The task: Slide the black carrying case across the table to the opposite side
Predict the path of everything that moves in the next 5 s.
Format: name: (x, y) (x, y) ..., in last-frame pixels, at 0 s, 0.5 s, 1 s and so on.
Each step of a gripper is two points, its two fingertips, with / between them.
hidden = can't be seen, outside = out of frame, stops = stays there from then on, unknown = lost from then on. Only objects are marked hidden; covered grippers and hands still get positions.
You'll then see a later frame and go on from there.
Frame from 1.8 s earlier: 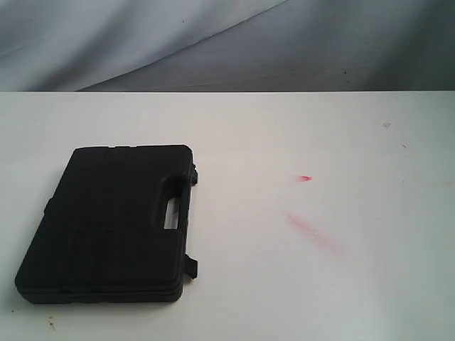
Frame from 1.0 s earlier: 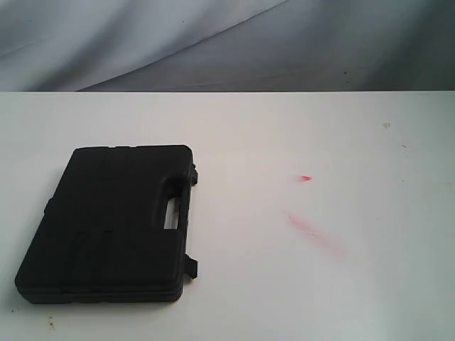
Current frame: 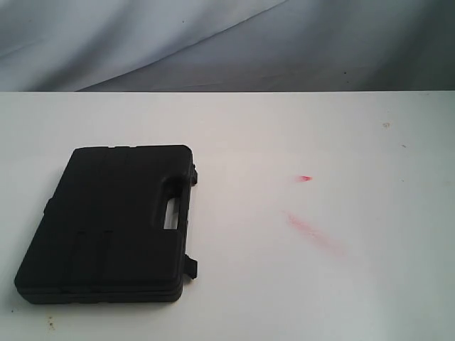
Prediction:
robot's left gripper: outside outside outside (104, 180)/(104, 180) (198, 167)/(198, 167) (216, 178)/(216, 178) (188, 179)/(188, 179) (181, 189)/(194, 188) (175, 199)/(204, 198) (179, 213)/(206, 213) (186, 213)/(196, 213)

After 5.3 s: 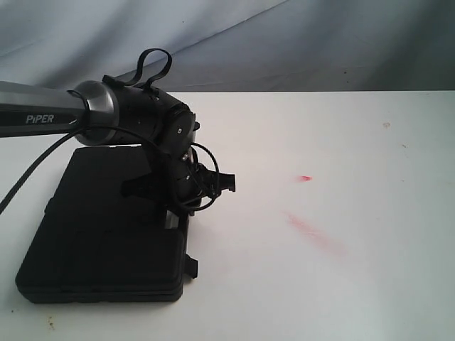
black carrying case: (112, 224) (140, 219) (188, 209) (217, 206) (223, 206) stops
robot's left gripper: (187, 213)/(196, 212) (211, 208)/(220, 207) (258, 202)/(267, 201) (279, 200)/(288, 199) (285, 201)/(294, 199) (281, 205)/(311, 199) (278, 192)/(308, 187) (276, 169)/(308, 164) (277, 154)/(279, 154) (246, 177)/(246, 177) (174, 199)/(174, 199)

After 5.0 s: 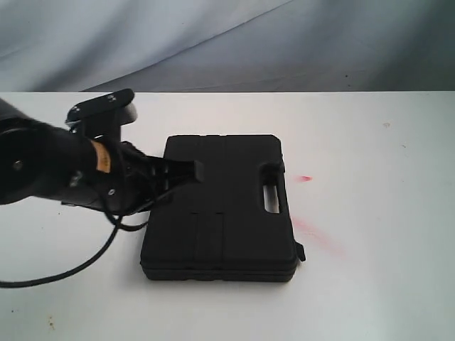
robot's left gripper: (174, 199)/(174, 199) (104, 208)/(104, 207) (1, 219)/(1, 219) outside outside outside outside outside outside outside outside

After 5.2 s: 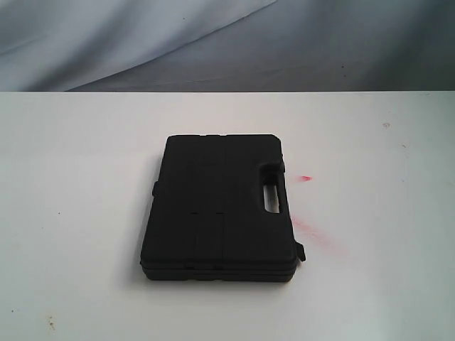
robot's right gripper: outside outside outside outside outside (437, 119)/(437, 119) (345, 147)/(345, 147) (287, 155)/(287, 155) (289, 169)/(289, 169) (271, 179)/(293, 177) (266, 185)/(292, 183)

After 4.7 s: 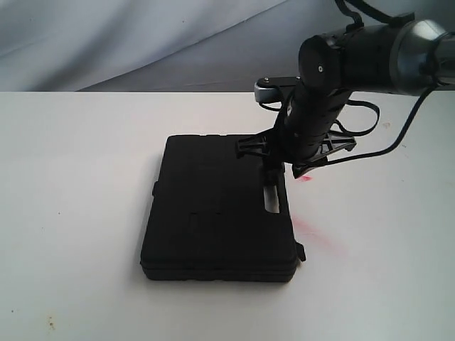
black carrying case: (220, 208) (220, 208) (220, 209) (240, 213) (276, 215) (296, 215) (320, 217) (327, 218) stops
robot's right gripper: (265, 176)/(292, 174) (264, 190)/(290, 188) (265, 203)/(285, 201) (283, 204)/(293, 204) (326, 208)/(336, 208) (345, 208)/(356, 209) (367, 210)/(378, 211) (375, 212)/(386, 213) (371, 214)/(395, 215) (371, 207)/(399, 208) (384, 171)/(415, 173)

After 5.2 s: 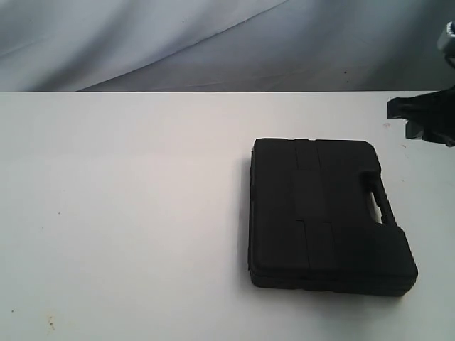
robot's right gripper: (406, 132)/(428, 135) outside outside outside outside stops

